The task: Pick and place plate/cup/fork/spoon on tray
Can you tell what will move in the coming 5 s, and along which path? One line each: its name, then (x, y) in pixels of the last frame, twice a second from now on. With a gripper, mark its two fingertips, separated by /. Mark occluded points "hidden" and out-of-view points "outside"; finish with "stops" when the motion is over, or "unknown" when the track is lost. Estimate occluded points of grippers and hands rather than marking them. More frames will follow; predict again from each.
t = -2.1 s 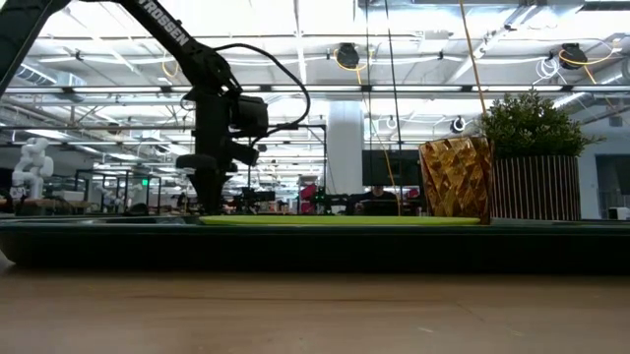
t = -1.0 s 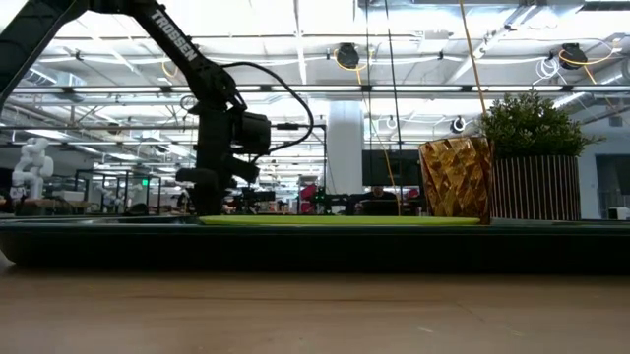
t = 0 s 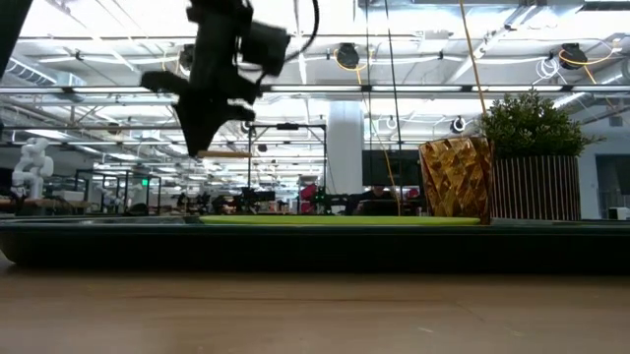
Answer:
spoon with wooden handle: (212, 152) (187, 126) (138, 154) (146, 176) (137, 203) (140, 221) (141, 222) (146, 223) (167, 223) (189, 222) (190, 222)
robot's left gripper: (197, 157)/(194, 157) (182, 137)/(177, 137) (158, 164)/(152, 163) (169, 180)/(163, 180) (161, 210)/(154, 209) (166, 227)/(159, 227) (179, 227)/(156, 227) (184, 226)/(166, 226) (202, 223)/(187, 224) (233, 216)/(219, 218) (229, 216)/(215, 218)

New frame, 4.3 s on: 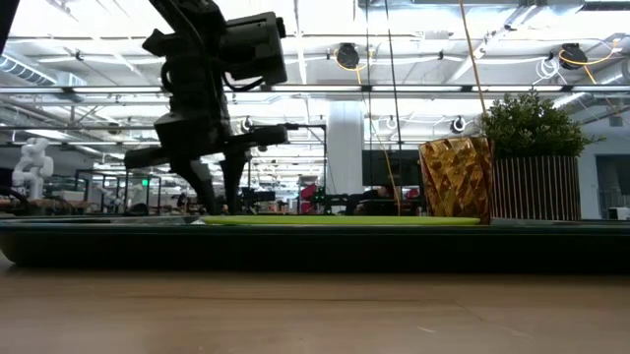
green plate: (340, 220) (340, 220) (340, 220) (340, 220) (340, 220) (340, 220) (340, 220) (340, 220) (340, 220) (354, 220) (361, 220)
robot's left gripper: (231, 216)/(217, 218) (237, 214)/(223, 217) (215, 218)/(200, 219) (220, 216)/(206, 217) (261, 178)/(247, 182) (278, 138)/(272, 139) (208, 183)/(198, 184) (187, 218)/(174, 219) (197, 222)/(185, 225) (221, 222)/(210, 225) (221, 222)/(211, 225)

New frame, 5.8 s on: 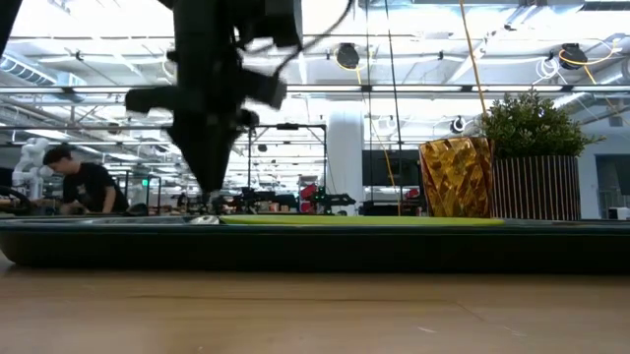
robot's left gripper: (215, 190)/(207, 193) (295, 24)/(296, 19) (313, 29)/(316, 24) (305, 50)/(308, 47) (302, 58)/(305, 55) (302, 60)/(305, 57) (302, 60)/(305, 57) (301, 63)/(304, 60) (285, 17)/(284, 11) outside (278, 23)/(276, 17)
robot's right gripper: outside outside (445, 97)/(445, 97) (482, 167)/(482, 167) (463, 159)/(463, 159) (474, 184)/(474, 184) (472, 190)/(472, 190) (471, 192)/(471, 192) (414, 19)/(414, 19) outside (359, 139)/(359, 139)

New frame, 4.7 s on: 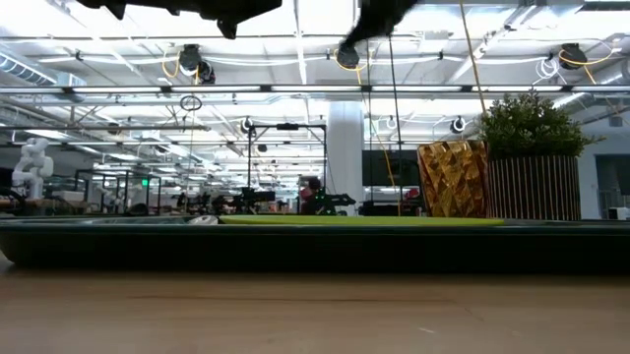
fork with wooden handle: hidden hidden hidden hidden hidden hidden hidden hidden hidden (352, 69) (312, 73)
robot's left gripper: (281, 0)/outside (275, 30)/(274, 26) (272, 38)/(271, 34) (271, 41)/(269, 37) (271, 41)/(269, 37) (271, 41)/(269, 36) (271, 39)/(269, 35) (271, 40)/(269, 35) (270, 45)/(270, 41) (247, 42)/(249, 39) (215, 43)/(216, 38)
robot's right gripper: (340, 54)/(340, 54) (366, 166)/(366, 166) (379, 199)/(383, 200) (380, 221)/(384, 220) (387, 221)/(390, 219) (383, 218)/(386, 216) (397, 231)/(400, 228) (402, 232)/(403, 231) (386, 163)/(386, 163) (352, 83)/(353, 85) (242, 41)/(244, 45)

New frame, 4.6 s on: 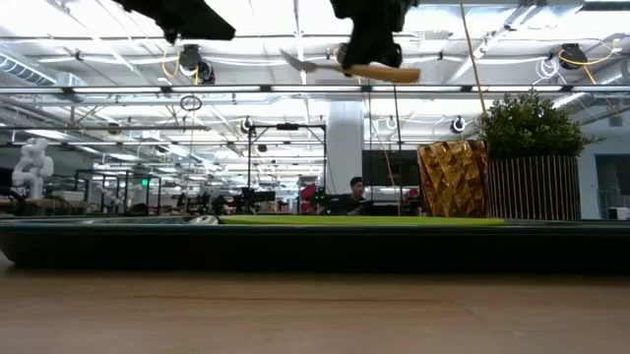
fork with wooden handle: (352, 69) (302, 74) (252, 79) (217, 96) (204, 129) (192, 162) (190, 184) (191, 191) (170, 197) (169, 199) (178, 221)
robot's left gripper: (235, 37)/(237, 34) (212, 44)/(212, 39) (189, 19)/(188, 14) outside outside outside outside stops
robot's right gripper: (340, 72)/(341, 73) (230, 50)/(232, 53) (226, 94)/(228, 97) (200, 101)/(202, 105) (201, 140)/(203, 144) (204, 161)/(207, 164) (205, 183)/(208, 186) (208, 195)/(211, 199) (177, 202)/(180, 208) (173, 189)/(180, 201) (174, 144)/(185, 164)

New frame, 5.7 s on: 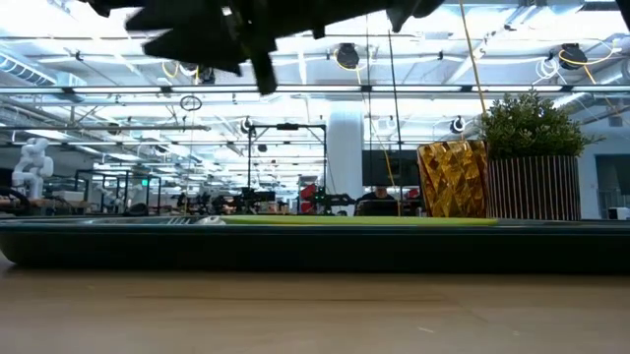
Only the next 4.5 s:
robot's left gripper: (160, 1)/outside (191, 37)/(190, 36) (184, 39)/(184, 37) (194, 105)/(195, 102) (222, 148)/(223, 152) (227, 187)/(226, 189) (214, 212)/(211, 214) (218, 210)/(216, 213) stops
robot's right gripper: (136, 26)/(151, 46) (208, 104)/(211, 105) (221, 95)/(219, 96) (281, 32)/(285, 30) (326, 11)/(327, 12) outside stops

